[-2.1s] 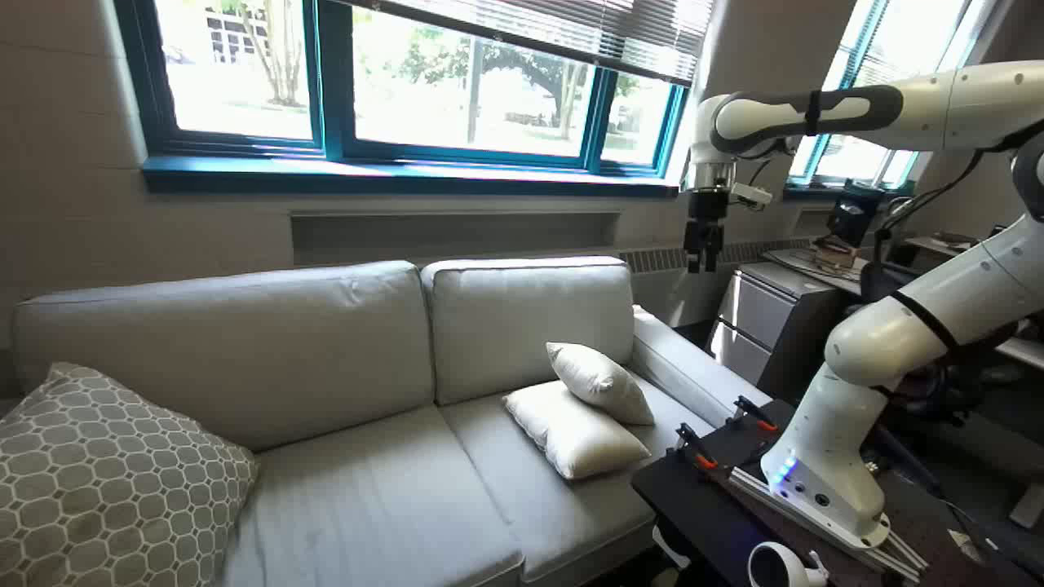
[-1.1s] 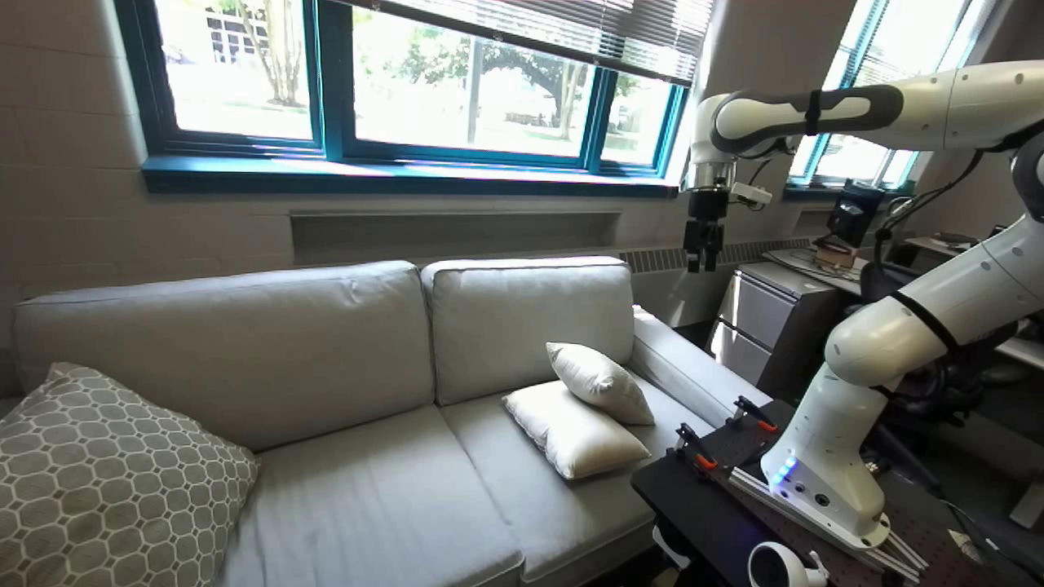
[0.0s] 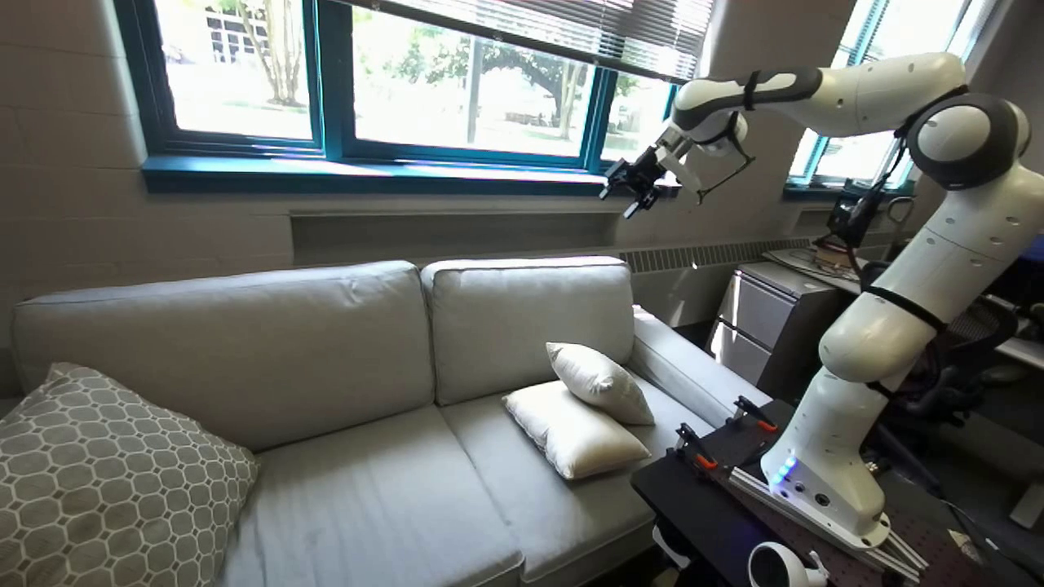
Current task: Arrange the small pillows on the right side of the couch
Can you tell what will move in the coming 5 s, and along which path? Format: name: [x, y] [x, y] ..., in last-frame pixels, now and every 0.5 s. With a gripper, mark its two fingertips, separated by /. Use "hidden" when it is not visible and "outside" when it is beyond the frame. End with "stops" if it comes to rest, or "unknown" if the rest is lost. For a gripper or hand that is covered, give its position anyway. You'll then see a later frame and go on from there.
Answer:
gripper: [627, 217]/[604, 200] [575, 255]/[548, 243] [569, 267]/[541, 258] [565, 288]/[537, 283] [565, 322]/[538, 323] [561, 343]/[535, 345] [571, 352]/[545, 357] [584, 349]/[559, 357] [602, 348]/[579, 356] [602, 353]/[593, 357] [584, 331]/[582, 331]

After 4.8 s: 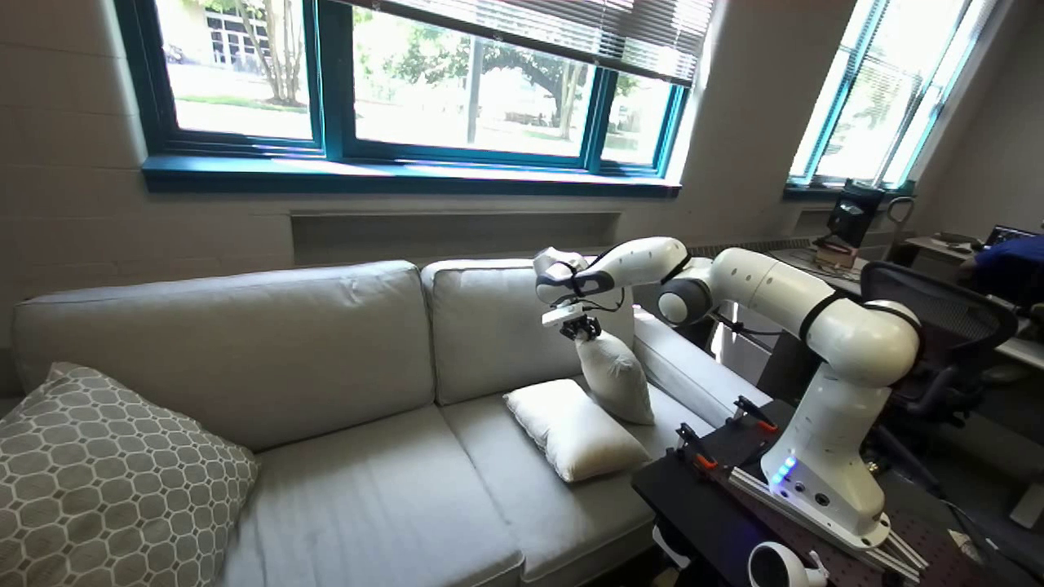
small white pillow: [615, 377] [605, 344] [600, 315] [622, 302] [636, 322] [641, 337] [651, 359] [672, 381] [685, 386] [680, 374] [676, 362]
gripper: [592, 345]/[589, 346] [583, 299]/[581, 298] [604, 265]/[602, 264] [628, 249]/[627, 247] [637, 278]/[635, 277] [642, 313]/[640, 312] [648, 329]/[646, 328] [690, 395]/[688, 394] [705, 405]/[703, 405] [678, 356]/[676, 355] [676, 340]/[674, 339]

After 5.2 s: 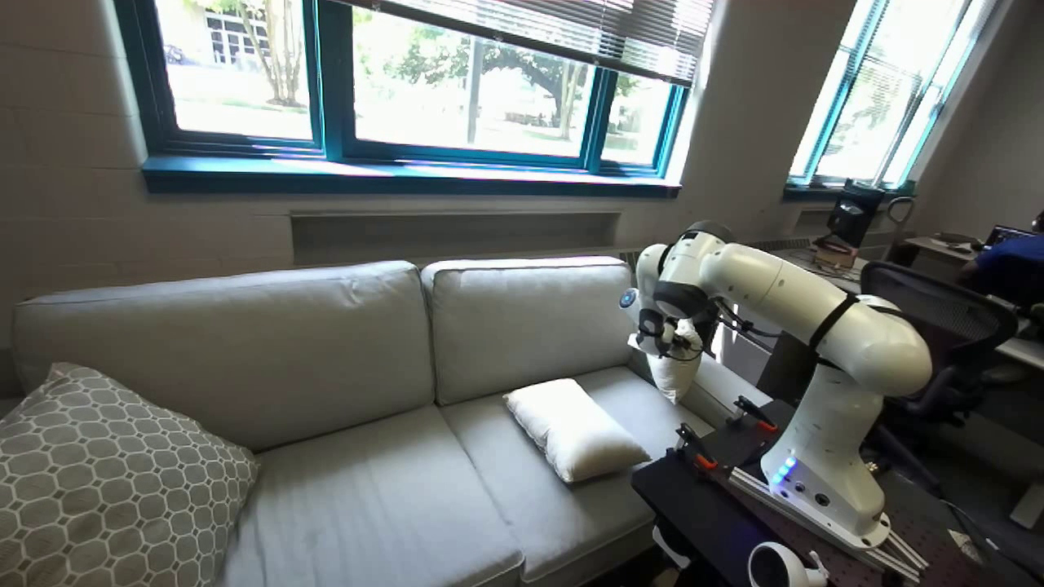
small white pillow: [674, 357] [674, 366] [674, 374] [668, 378] [651, 373] stops
gripper: [681, 343]/[679, 343] [702, 387]/[700, 387] [706, 388]/[696, 387] [687, 362]/[665, 360] [673, 346]/[650, 344] [643, 337]/[620, 332] [615, 329]/[591, 323] [608, 338]/[583, 333] [594, 343]/[569, 343] [600, 340]/[576, 345] [621, 341]/[597, 345]

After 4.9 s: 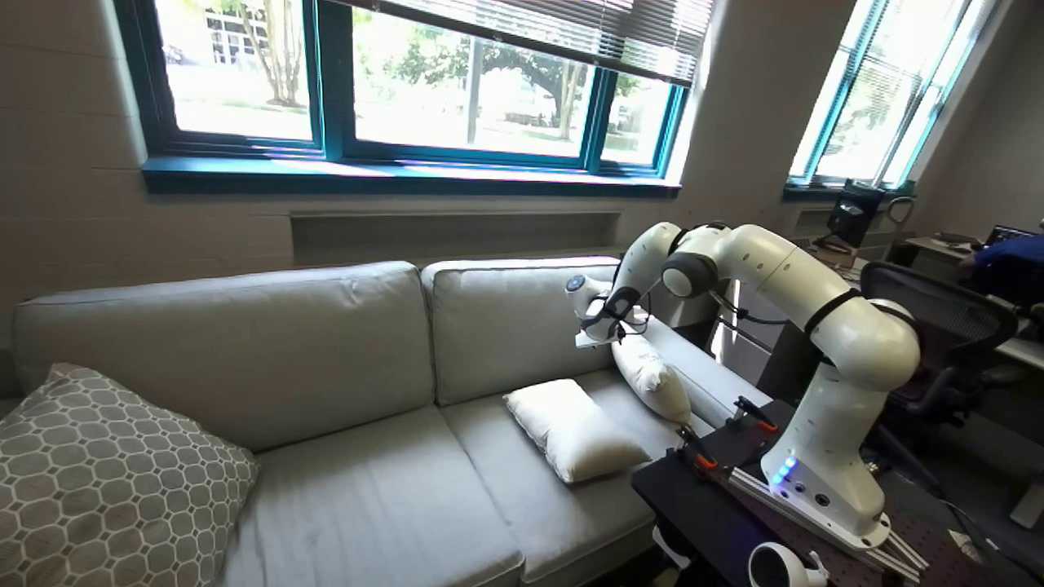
small white pillow: [651, 375] [651, 375] [651, 375] [652, 378] [659, 377] [667, 375] [677, 375] [669, 372] stops
gripper: [620, 341]/[597, 344] [618, 343]/[594, 346] [627, 340]/[604, 346] [638, 346]/[616, 352] [646, 353]/[624, 359] [682, 349]/[660, 353] [702, 355]/[689, 356] [679, 356]/[677, 356] [646, 339]/[644, 338] [654, 340]/[653, 340] [675, 348]/[674, 348]

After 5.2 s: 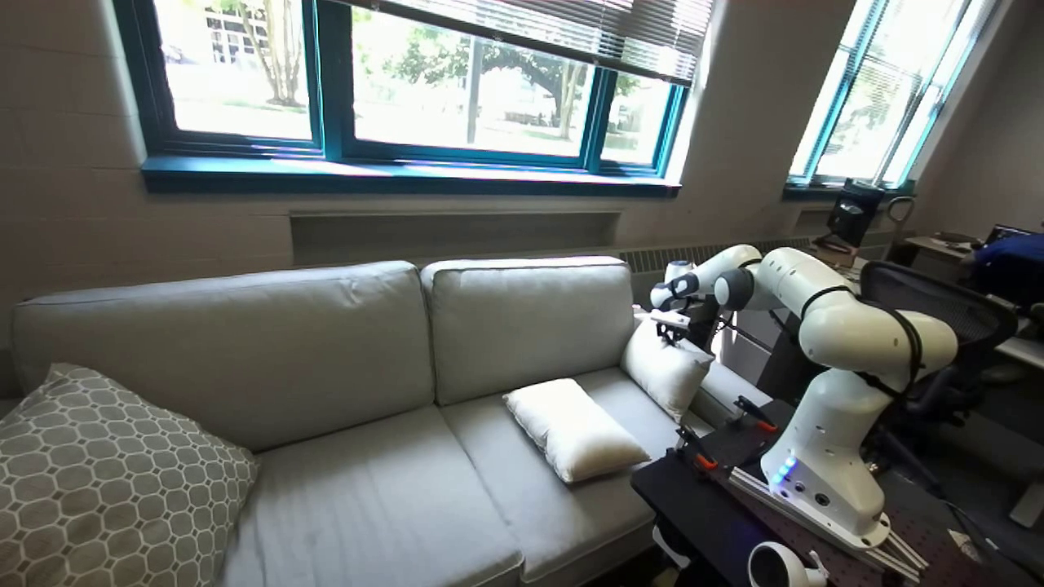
gripper: [674, 346]/[673, 346] [675, 341]/[662, 337] [671, 329]/[650, 321] [632, 322]/[611, 314] [629, 324]/[607, 317] [624, 327]/[602, 322] [597, 352]/[575, 353] [558, 357]/[537, 362] [539, 361]/[519, 369] [541, 361]/[521, 369] [535, 376]/[515, 386]

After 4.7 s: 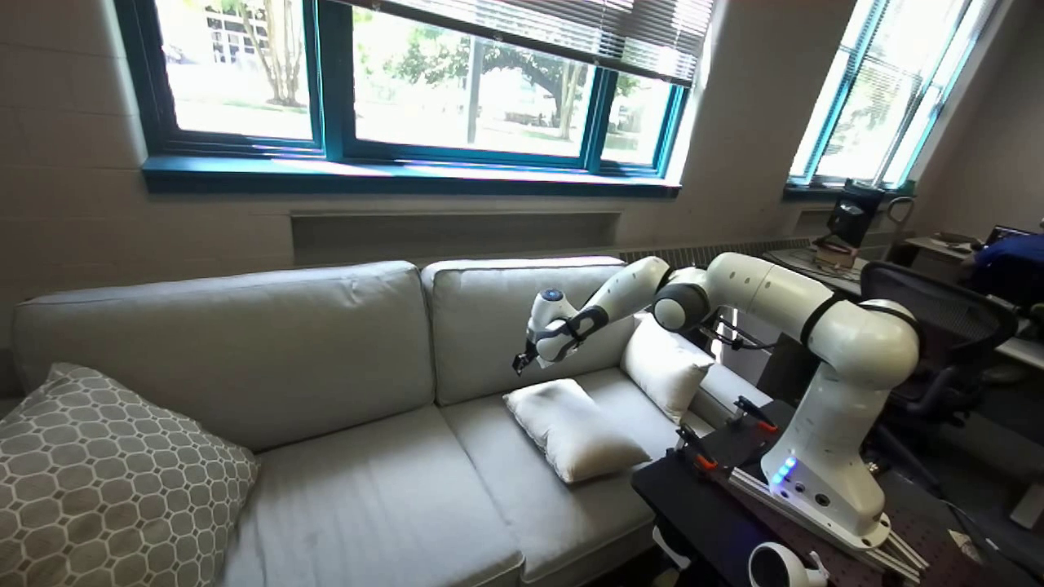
gripper: [540, 363]/[520, 372] [534, 386]/[512, 397] [538, 408]/[511, 416] [545, 409]/[518, 415] [557, 412]/[530, 421] [559, 412]/[532, 421] [566, 434]/[539, 444] [583, 445]/[557, 456] [578, 447]/[566, 451] [579, 434]/[579, 435] [571, 417]/[570, 417]

